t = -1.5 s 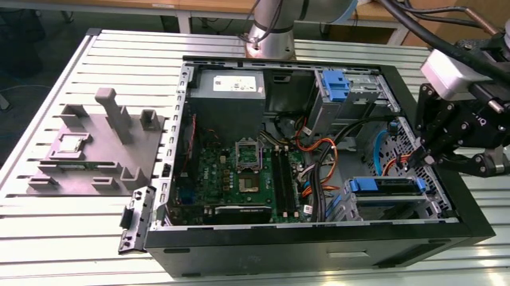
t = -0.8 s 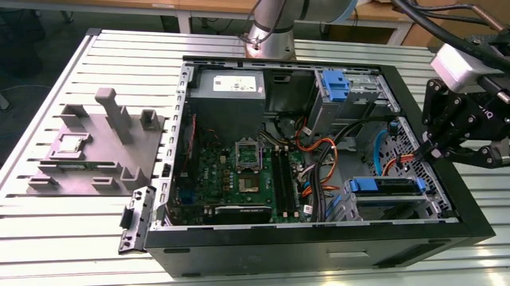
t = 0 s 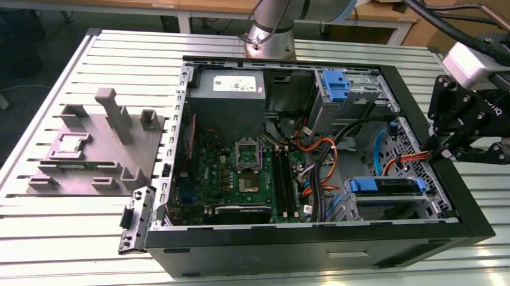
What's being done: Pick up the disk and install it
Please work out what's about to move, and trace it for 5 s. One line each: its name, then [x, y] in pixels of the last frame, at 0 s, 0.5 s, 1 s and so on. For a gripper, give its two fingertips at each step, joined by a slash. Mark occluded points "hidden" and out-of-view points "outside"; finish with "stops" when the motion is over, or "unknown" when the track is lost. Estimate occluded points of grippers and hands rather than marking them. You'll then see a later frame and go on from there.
gripper: [427, 149]/[432, 158] [429, 146]/[438, 161] stops

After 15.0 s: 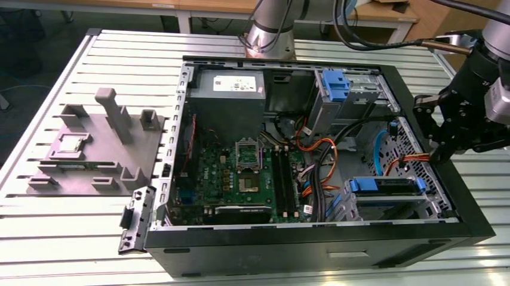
gripper: [436, 157]/[441, 159] [439, 155]/[444, 156] [439, 155]/[444, 156] [437, 155]/[442, 156] [435, 155]/[441, 157] [434, 156]/[440, 158] [427, 156]/[433, 158] [427, 157]/[432, 159] [426, 158]/[432, 161] stops

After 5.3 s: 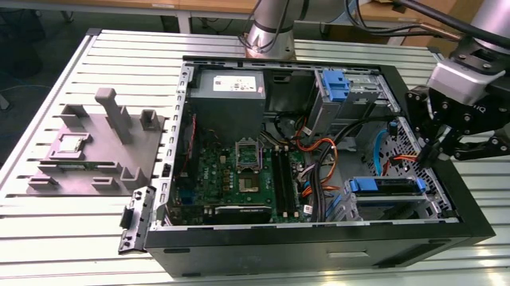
gripper: [424, 161]/[429, 164] [423, 161]/[428, 165] [422, 162]/[426, 166] [421, 163]/[425, 166] [418, 163]/[421, 167] [414, 164]/[417, 168] [412, 165]/[415, 169] [411, 165]/[414, 169] [409, 164]/[412, 168] [411, 170]/[413, 174] [409, 172]/[411, 176]

